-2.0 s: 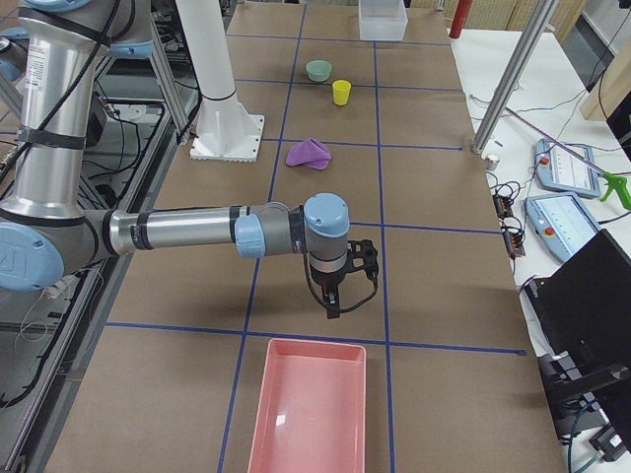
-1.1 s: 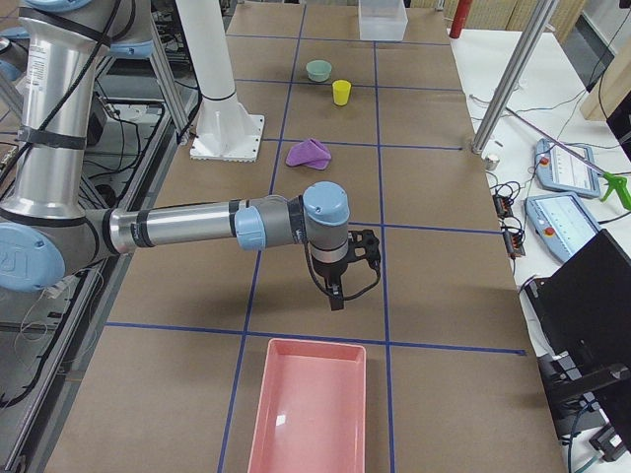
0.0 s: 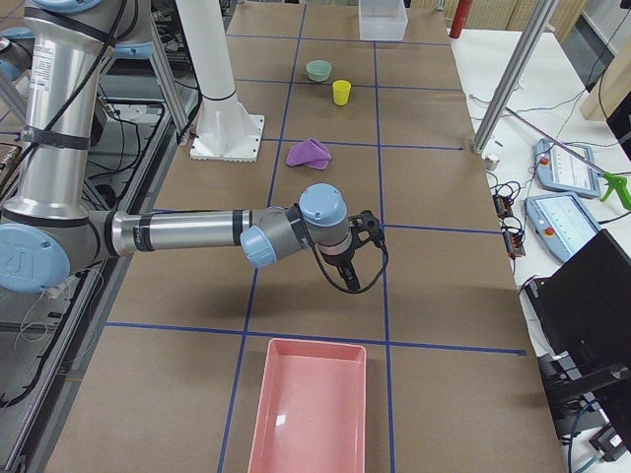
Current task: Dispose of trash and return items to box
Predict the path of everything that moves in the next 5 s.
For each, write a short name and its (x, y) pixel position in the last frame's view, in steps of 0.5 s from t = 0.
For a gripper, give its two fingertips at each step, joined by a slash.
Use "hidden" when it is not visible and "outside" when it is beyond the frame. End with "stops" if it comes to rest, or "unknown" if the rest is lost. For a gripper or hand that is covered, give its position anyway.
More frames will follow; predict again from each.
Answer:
yellow cup: (341, 93) (341, 93) (341, 93) (341, 93) (341, 92) (342, 92) (342, 92) (352, 69) (367, 38) (377, 20) (385, 4)
robot's left gripper: outside (354, 8)/(350, 15) (341, 38)/(338, 46) (343, 61)/(341, 70) (344, 72)/(343, 78) (345, 80)/(343, 85) (343, 84)/(343, 84) (349, 68)/(349, 69) (367, 31)/(367, 31) outside outside
robot's right gripper: (339, 257)/(352, 286) (346, 232)/(353, 260) (349, 223)/(353, 247) stops

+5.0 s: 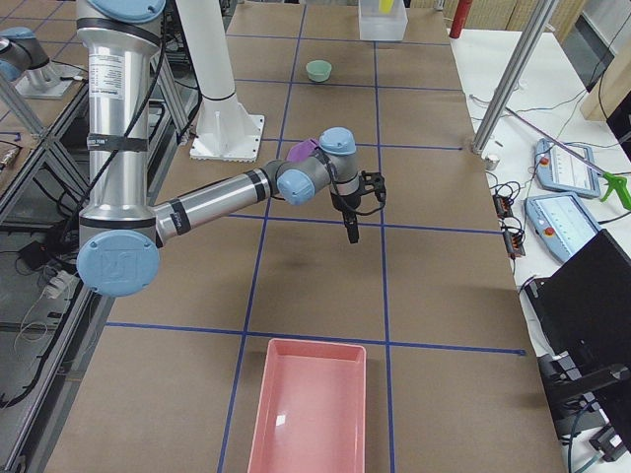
yellow cup: (385, 4) (385, 14) (385, 18) stops
robot's left gripper: outside (385, 9)/(385, 10) (384, 15)/(384, 16) (390, 10)/(387, 15) outside outside/(376, 5) (357, 19)/(352, 25) (343, 31)/(337, 37) (328, 49)/(322, 55) (327, 56)/(322, 63) (327, 64)/(325, 66)

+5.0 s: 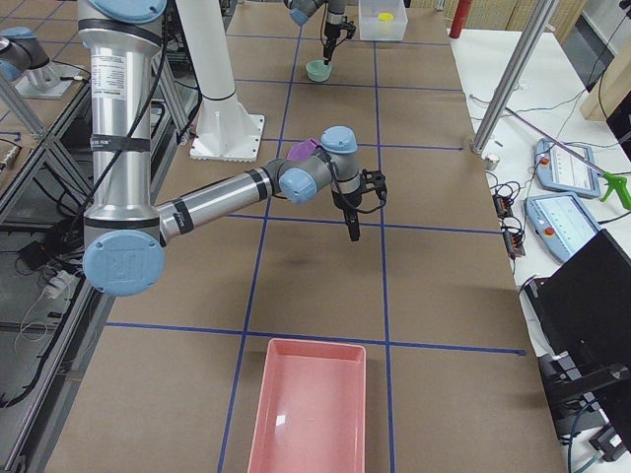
pale green bowl: (318, 70) (324, 73) (334, 57) (346, 39) (365, 11) (373, 5) (375, 5) (376, 10) (375, 15) stops
robot's left gripper: (327, 63)/(325, 66) (327, 65)/(327, 65) (332, 53)/(332, 53) (346, 32)/(346, 32) outside outside outside (377, 2)/(377, 2) (376, 7)/(376, 8) outside outside
robot's right gripper: (350, 218)/(355, 241) (350, 218)/(355, 241) (351, 217)/(356, 239) (351, 216)/(356, 239) (351, 216)/(356, 239) (351, 217)/(356, 239) (351, 217)/(356, 239) (351, 217)/(357, 239) (351, 216)/(357, 238) (351, 214)/(356, 236) (348, 191)/(350, 213)

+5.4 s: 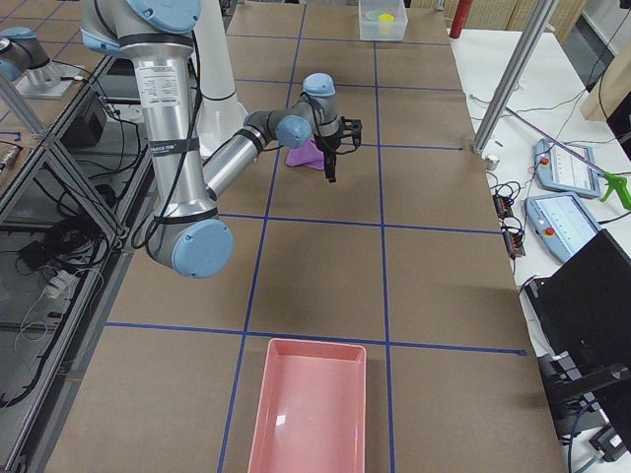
purple cloth: (309, 155) (309, 155) (310, 155) (313, 156) (317, 156) (324, 157) (336, 202) (347, 252) (344, 307) (312, 369) (308, 393)
robot's left gripper: outside outside/(355, 0) outside/(354, 1) outside/(354, 1) outside/(353, 1) outside/(352, 2) outside/(346, 3) stops
robot's right gripper: (335, 166)/(335, 186) (315, 143)/(314, 160) (304, 134)/(302, 148) (306, 137)/(304, 147) (310, 142)/(310, 143) (324, 141)/(324, 141) (352, 157)/(352, 157) (367, 211)/(368, 212) (351, 295)/(351, 296) (308, 356)/(308, 358) (316, 387)/(316, 389)

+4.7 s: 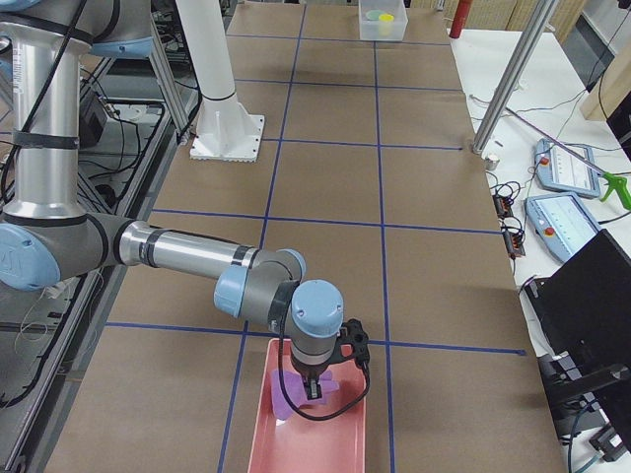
purple cloth: (300, 392) (313, 394) (315, 396) (316, 398) stops
robot's left gripper: outside/(347, 3) outside/(346, 4) outside/(342, 5) outside/(336, 2) outside outside stops
robot's right gripper: (307, 377)/(307, 378) (318, 387)/(318, 388) (336, 353)/(340, 375) (362, 306)/(369, 342) (376, 286)/(382, 320) (367, 293)/(373, 327) (363, 294)/(369, 327) stops

